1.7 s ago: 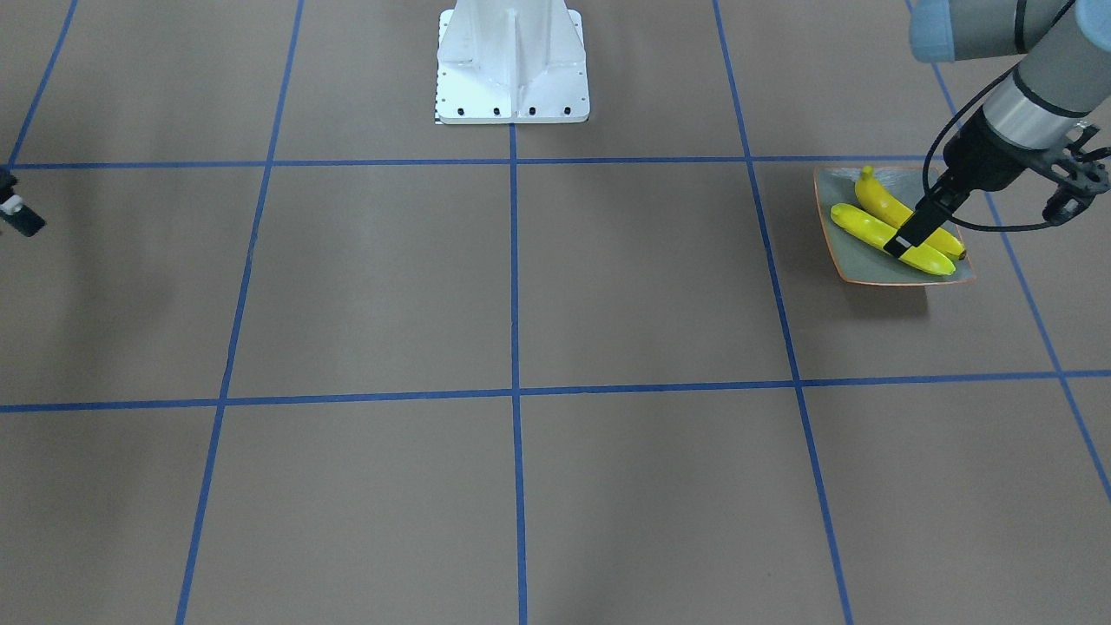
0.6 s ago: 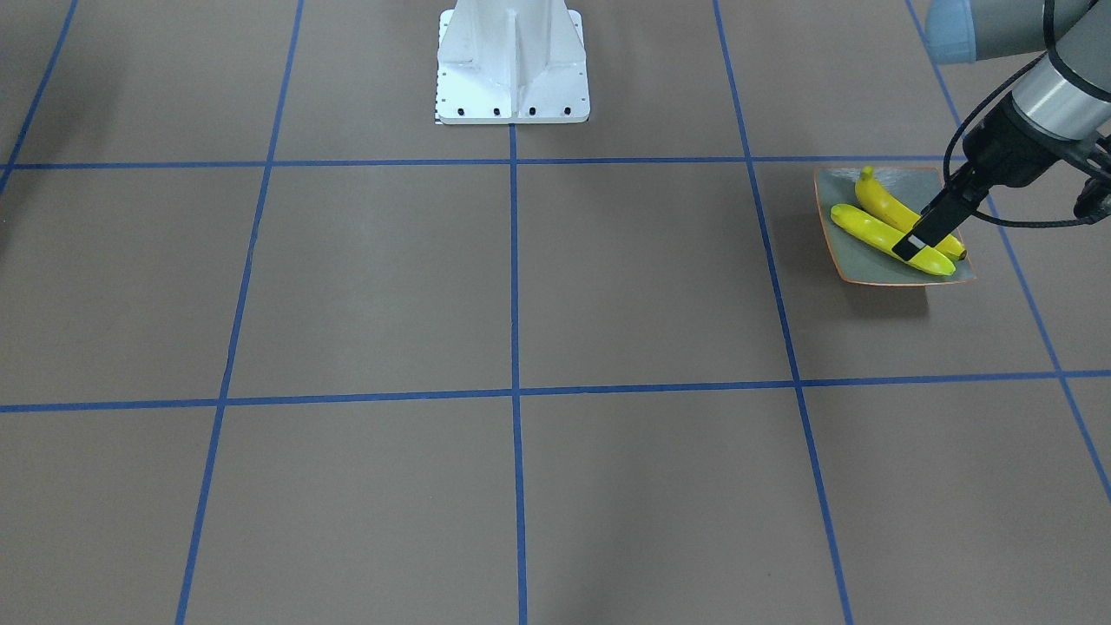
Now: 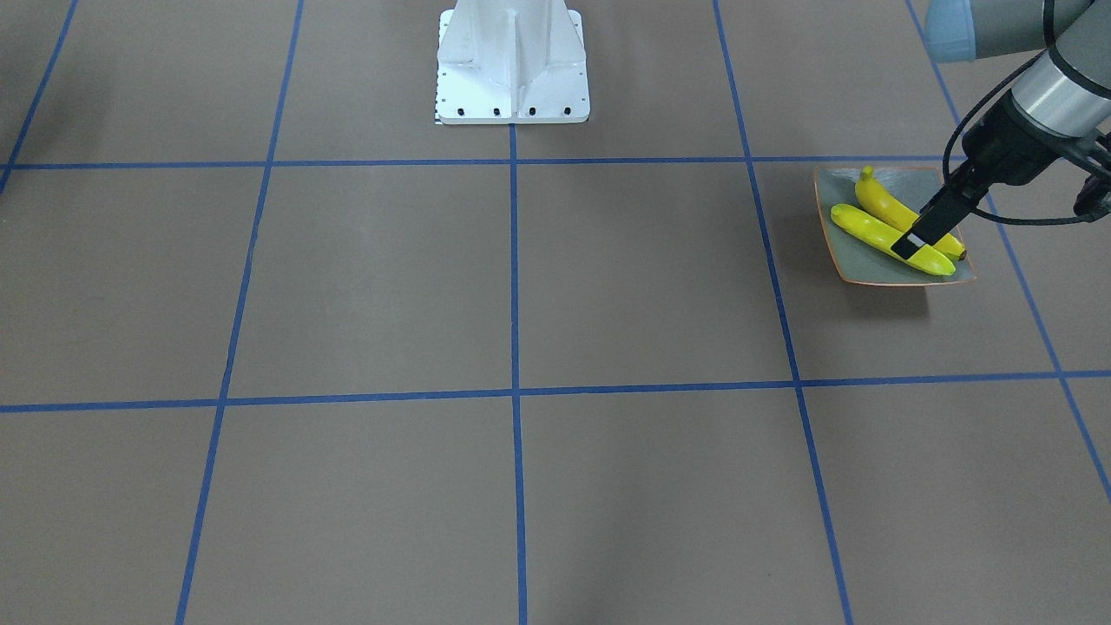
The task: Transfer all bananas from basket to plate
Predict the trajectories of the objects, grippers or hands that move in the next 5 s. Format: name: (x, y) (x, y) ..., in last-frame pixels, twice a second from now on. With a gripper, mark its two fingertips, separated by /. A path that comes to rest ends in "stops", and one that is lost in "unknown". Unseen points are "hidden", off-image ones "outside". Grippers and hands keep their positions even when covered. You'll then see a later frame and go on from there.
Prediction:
robot's left gripper: (924, 221)/(897, 255) (923, 220)/(897, 254) (923, 221)/(896, 254) (923, 219)/(896, 252) (922, 217)/(896, 250) (922, 214)/(895, 246) (921, 212)/(894, 244) (918, 212)/(892, 244) (914, 213)/(888, 245) (885, 226)/(862, 260) (814, 237)/(789, 273)
robot's right gripper: outside outside outside outside outside outside outside outside outside outside (177, 211)/(155, 225)

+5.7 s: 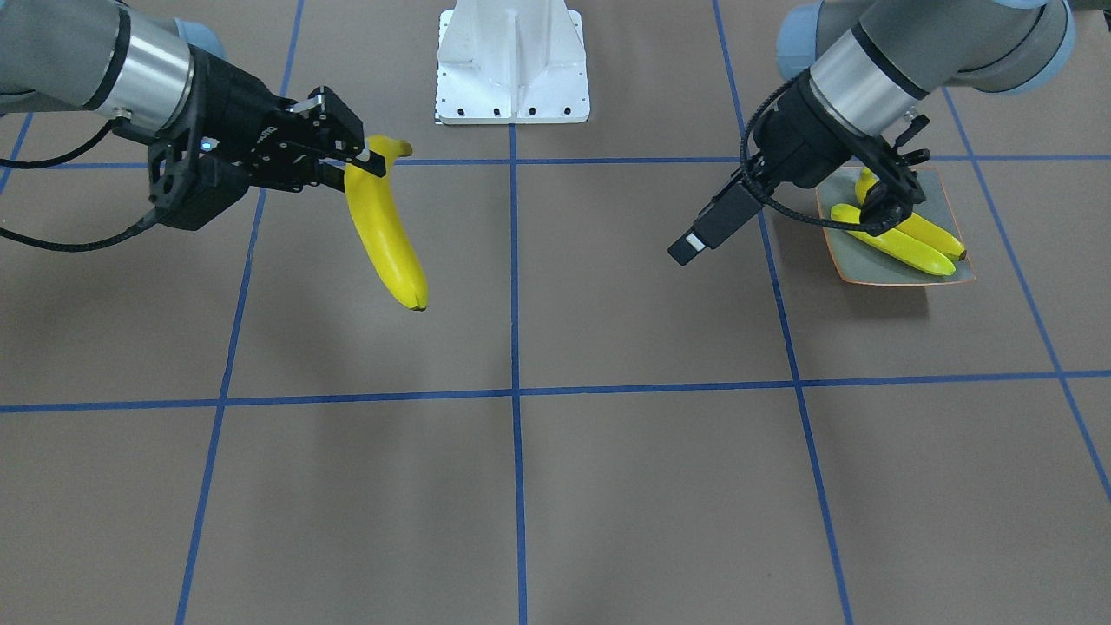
yellow banana: (384, 226) (456, 212) (523, 199) (527, 192) (532, 185) (537, 179) (549, 179) (651, 209) (759, 243) (817, 241) (854, 227)
robot's left gripper: (706, 226)/(679, 259) (637, 209)/(601, 239) (596, 198)/(554, 226) (573, 200)/(529, 225) (558, 212)/(527, 230) (551, 216)/(530, 228) (568, 218)/(550, 232) (688, 257)/(679, 278) (796, 278)/(790, 302) (873, 255)/(862, 279) (903, 241)/(890, 265)
robot's right gripper: (383, 171)/(357, 187) (478, 156)/(453, 175) (522, 145)/(496, 165) (537, 133)/(511, 154) (536, 126)/(510, 148) (537, 124)/(511, 146) (515, 105)/(462, 152) (382, 141)/(329, 181) (262, 216)/(208, 241) (217, 242)/(161, 261) (210, 245)/(154, 263)

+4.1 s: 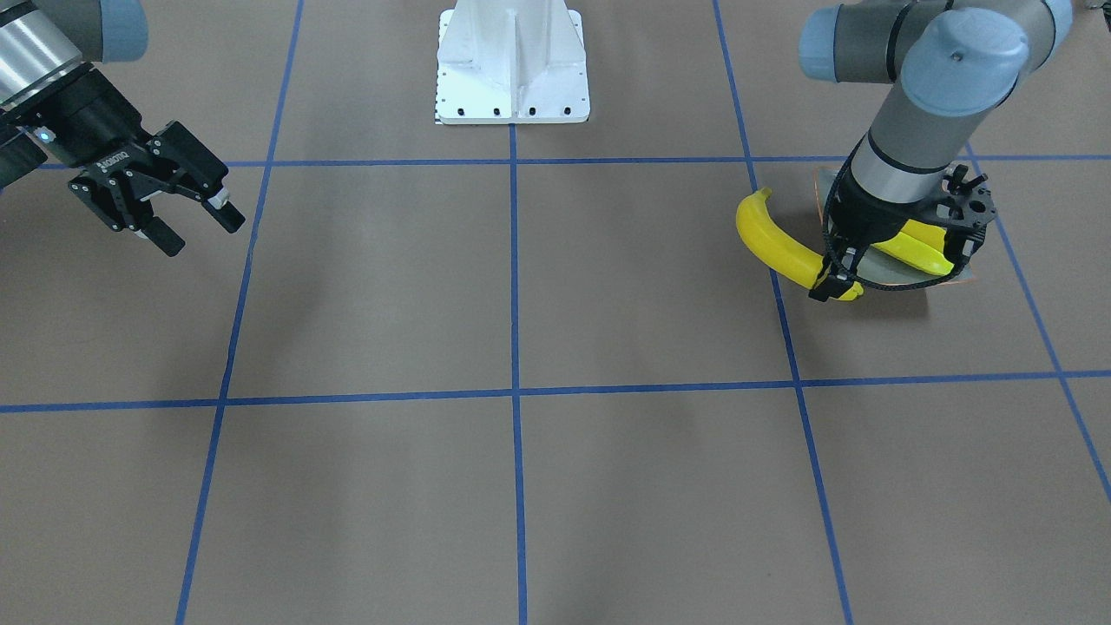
yellow banana: (790, 252) (827, 237) (864, 223) (901, 209) stops
robot's left gripper: (819, 274)/(811, 299) (887, 249)/(875, 272) (909, 238)/(897, 262) (937, 228)/(924, 252) (941, 228)/(929, 252) (946, 221)/(924, 260) (934, 219)/(903, 269) (907, 215)/(870, 260) (920, 199)/(876, 236) stops
robot's right gripper: (240, 229)/(185, 251) (213, 244)/(157, 262) (210, 244)/(153, 261) (209, 234)/(153, 253) (207, 227)/(151, 246) (206, 224)/(150, 244) (186, 221)/(130, 240) (29, 232)/outside outside outside outside

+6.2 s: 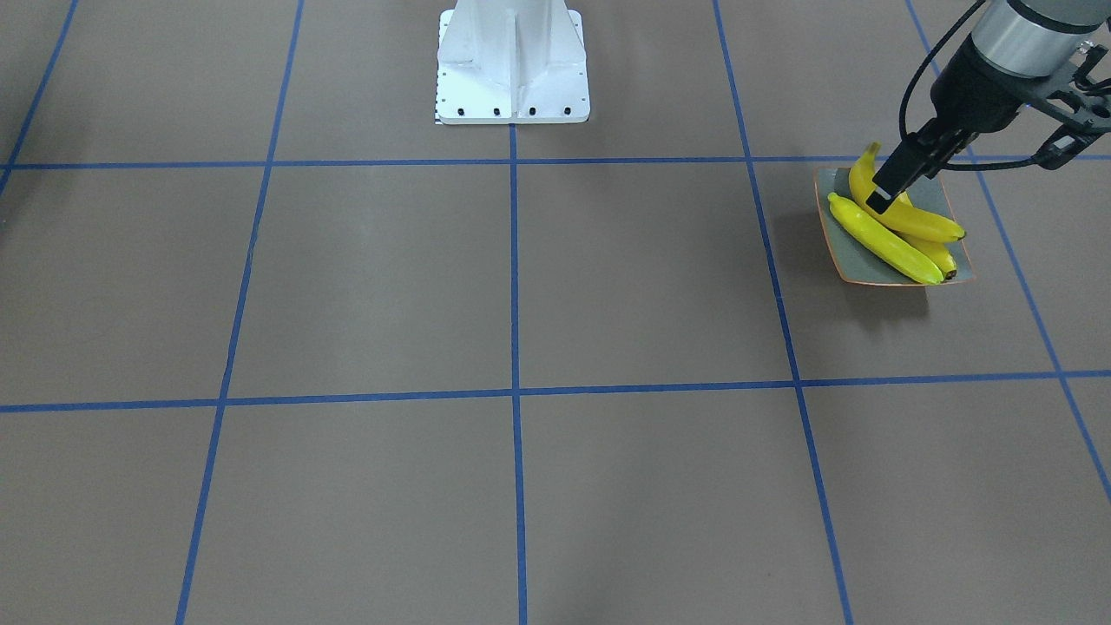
yellow banana: hidden hidden hidden hidden hidden (257, 208) (327, 208) (390, 207) (401, 195) (410, 185) (413, 183)
robot's left gripper: (921, 178)/(875, 209) (910, 171)/(866, 203) (898, 173)/(854, 205) (859, 194)/(821, 226) (780, 208)/(743, 239) (656, 209)/(604, 237) (537, 213)/(473, 238) (494, 211)/(428, 232) (465, 212)/(402, 231) (449, 209)/(393, 226) (437, 210)/(393, 223)
robot's right gripper: outside outside outside outside (54, 216)/(33, 233) (277, 202)/(250, 220) (377, 197)/(348, 215) (407, 189)/(379, 209) (424, 178)/(395, 198) (430, 173)/(401, 193) (432, 169)/(405, 190)

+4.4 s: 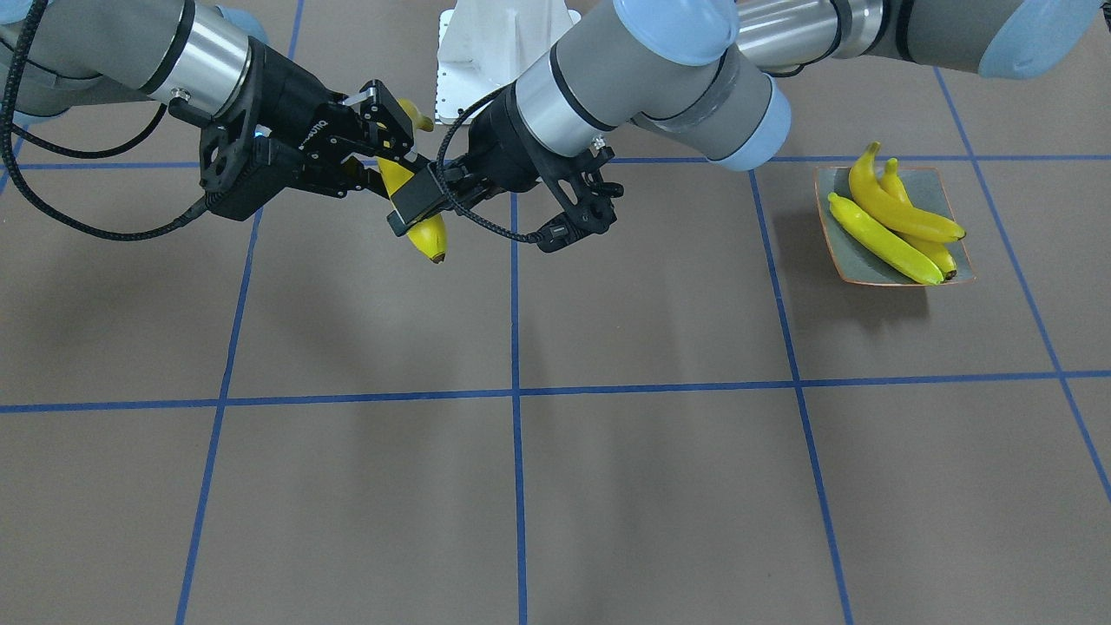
yellow banana: (410, 186) (412, 183) (415, 181) (415, 182) (519, 191) (626, 200) (728, 209) (824, 217) (875, 219) (888, 215) (901, 213)
robot's left gripper: (451, 210)/(394, 227) (439, 210)/(393, 223) (425, 211)/(398, 219) (424, 208)/(396, 217) (451, 223)/(425, 233) (601, 233)/(583, 245) (755, 258)/(747, 275) (847, 244)/(838, 259) (924, 233)/(910, 251) (934, 221)/(914, 240) (925, 236)/(906, 255)
robot's right gripper: (429, 174)/(401, 193) (432, 170)/(404, 190) (434, 170)/(406, 190) (442, 155)/(386, 199) (388, 156)/(340, 201) (287, 165)/(245, 206) (249, 187)/(208, 221) (180, 217)/(140, 247) (94, 234)/(51, 263) (49, 237)/(4, 265) (47, 237)/(3, 264)

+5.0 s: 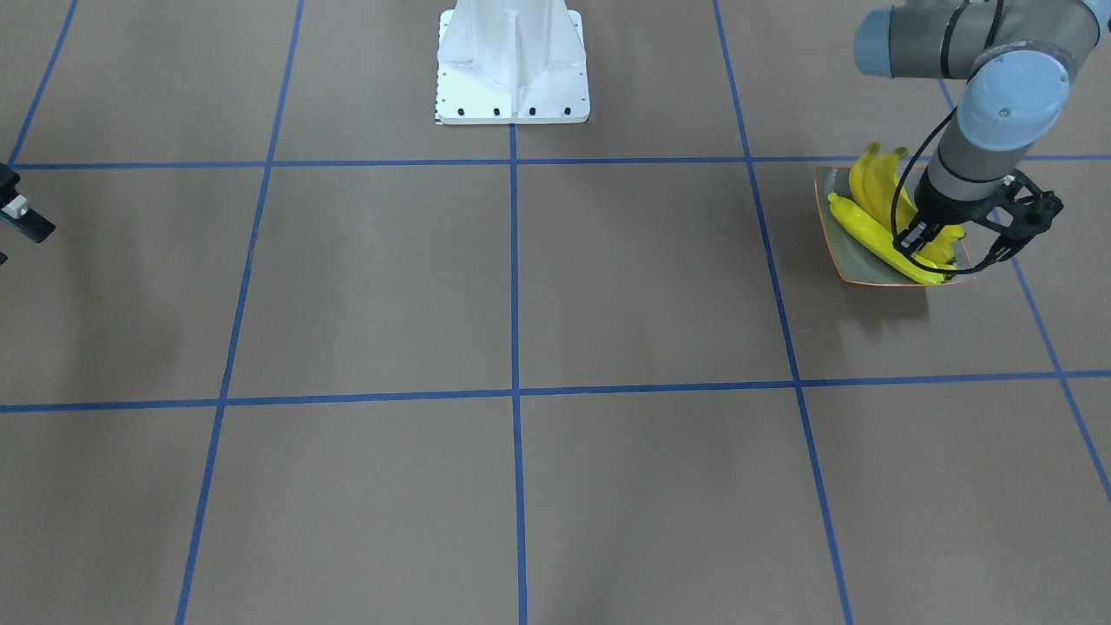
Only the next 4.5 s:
yellow banana: (901, 212) (901, 223) (897, 231) (893, 239) stops
robot's left gripper: (926, 235)/(906, 253) (923, 248)/(904, 267) (921, 259)/(901, 278) (936, 245)/(889, 285) (945, 229)/(894, 266) (1027, 208)/(967, 230) outside/(1047, 199) outside/(1109, 197) outside outside
robot's right gripper: (47, 237)/(3, 264) (48, 236)/(4, 264) (49, 234)/(5, 262) (48, 231)/(5, 260) (17, 233)/outside outside outside outside outside outside

